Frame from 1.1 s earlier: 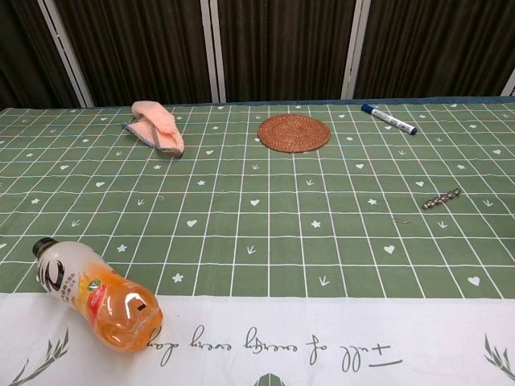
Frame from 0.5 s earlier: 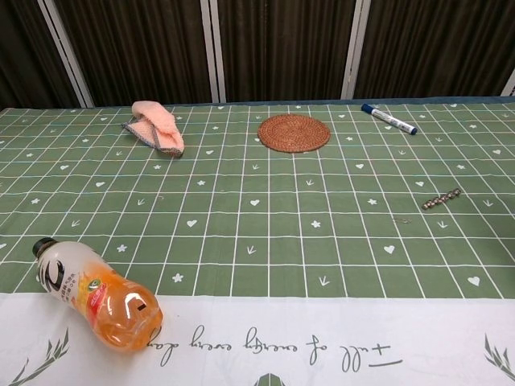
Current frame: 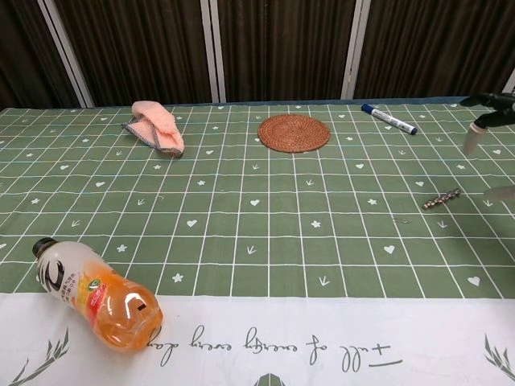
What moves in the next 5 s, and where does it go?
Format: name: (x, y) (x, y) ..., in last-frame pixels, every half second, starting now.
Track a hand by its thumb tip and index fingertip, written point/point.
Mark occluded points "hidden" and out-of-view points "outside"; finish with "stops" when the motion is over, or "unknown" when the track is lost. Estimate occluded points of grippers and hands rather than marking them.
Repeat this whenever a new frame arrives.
beaded metallic hair clip: (441, 199) (442, 199) (443, 199) (443, 198) (443, 197) (442, 196) (440, 196) (440, 196) (436, 184) (428, 166) (422, 150)
right robot hand: (484, 194)/(466, 154) (454, 202)/(434, 155) (438, 205)/(421, 161) (424, 207)/(413, 167) (419, 199)/(411, 166) (416, 197)/(413, 177) (417, 199)/(415, 187) (418, 200)/(417, 193) (415, 186)/(415, 180) (409, 161)/(409, 156) (402, 132)/(403, 126)

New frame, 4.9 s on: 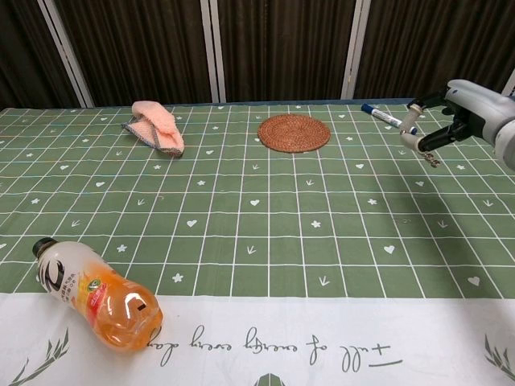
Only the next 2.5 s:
beaded metallic hair clip: (423, 153) (415, 141) (406, 169) (398, 185) (395, 192) (394, 195)
right robot hand: (402, 137)/(402, 131) (402, 112)/(404, 107) (394, 142)/(395, 137) (386, 158)/(388, 153) (383, 165)/(386, 161) (381, 167)/(384, 162)

